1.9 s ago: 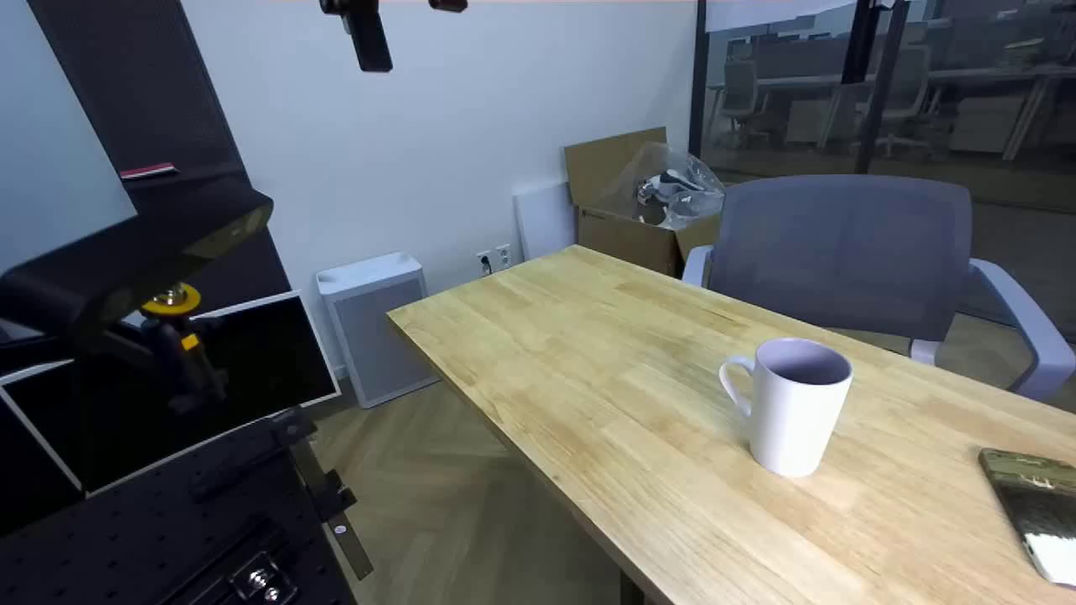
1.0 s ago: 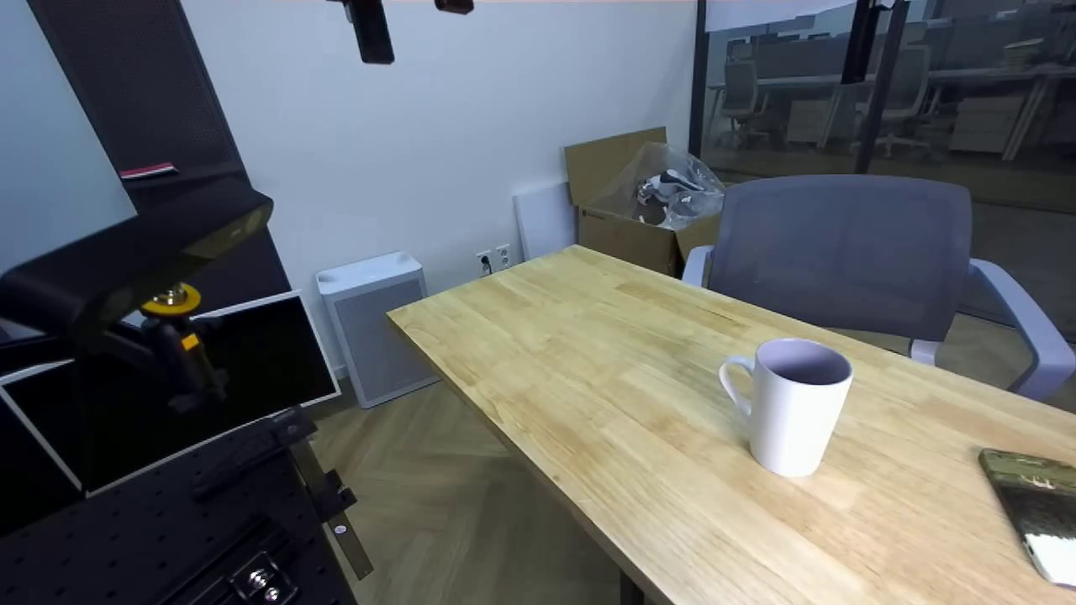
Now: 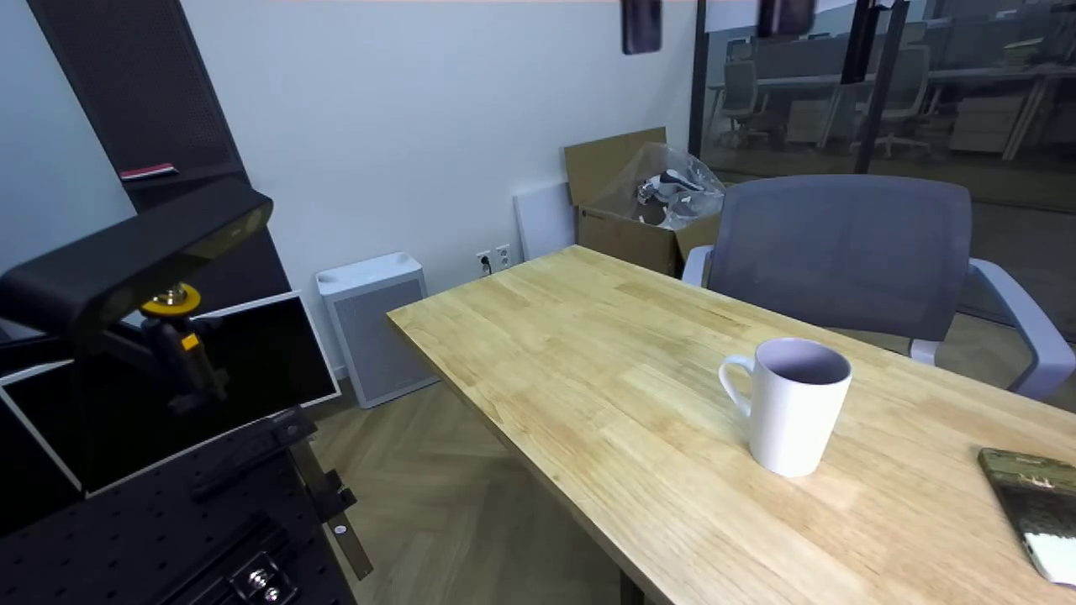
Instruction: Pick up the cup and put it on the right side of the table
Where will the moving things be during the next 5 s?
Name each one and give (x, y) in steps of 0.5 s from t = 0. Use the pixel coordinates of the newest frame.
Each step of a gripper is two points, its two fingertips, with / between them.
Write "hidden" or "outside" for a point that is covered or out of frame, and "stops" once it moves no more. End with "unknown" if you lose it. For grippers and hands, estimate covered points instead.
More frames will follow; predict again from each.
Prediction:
gripper: (794, 27)/(657, 46) outside/(881, 72) outside/(880, 82) outside/(879, 83) outside/(890, 116) outside/(926, 143) outside/(933, 183) (988, 247)/(866, 224) (917, 279)/(813, 252) (913, 324)/(811, 288) (932, 362)/(825, 318)

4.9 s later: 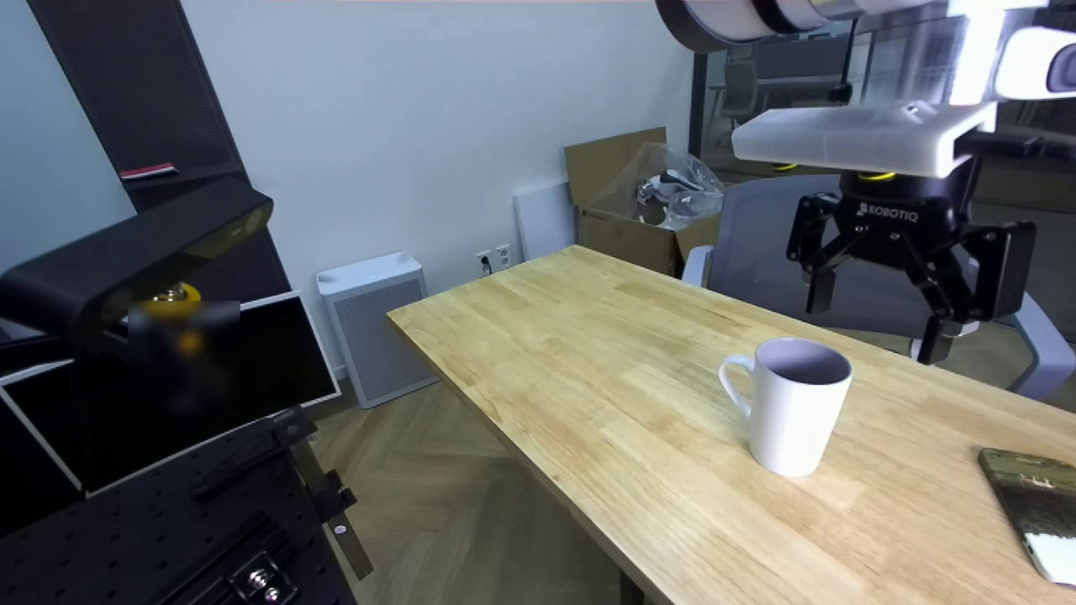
white mug: (795, 405) (795, 405) (795, 405) (795, 405) (795, 405) (795, 405) (797, 405) (799, 406) (803, 405) (819, 400) (836, 395)
gripper: (928, 358)/(822, 315) (938, 367)/(829, 321) (937, 368)/(828, 323) (931, 394)/(827, 344) (922, 403)/(829, 353) (905, 407)/(818, 359) (891, 414)/(808, 367) (885, 421)/(805, 373) (864, 418)/(819, 389) (848, 408)/(838, 401) (872, 412)/(862, 405)

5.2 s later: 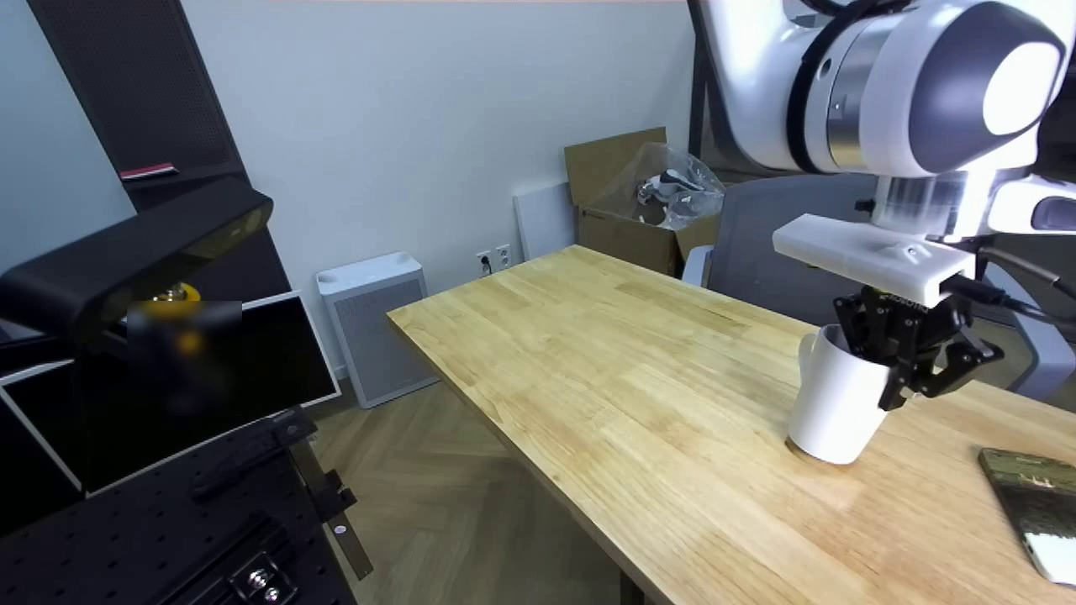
white mug: (842, 393) (869, 382) (894, 379) (937, 392) (992, 413) (1029, 420) (1051, 425) (1068, 440) (1070, 453) (1065, 465) (1064, 465)
gripper: (890, 411)/(880, 404) (923, 393)/(911, 388) (941, 388)/(929, 382) (1007, 403)/(992, 397) (1067, 427)/(1050, 420) outside outside outside outside outside outside

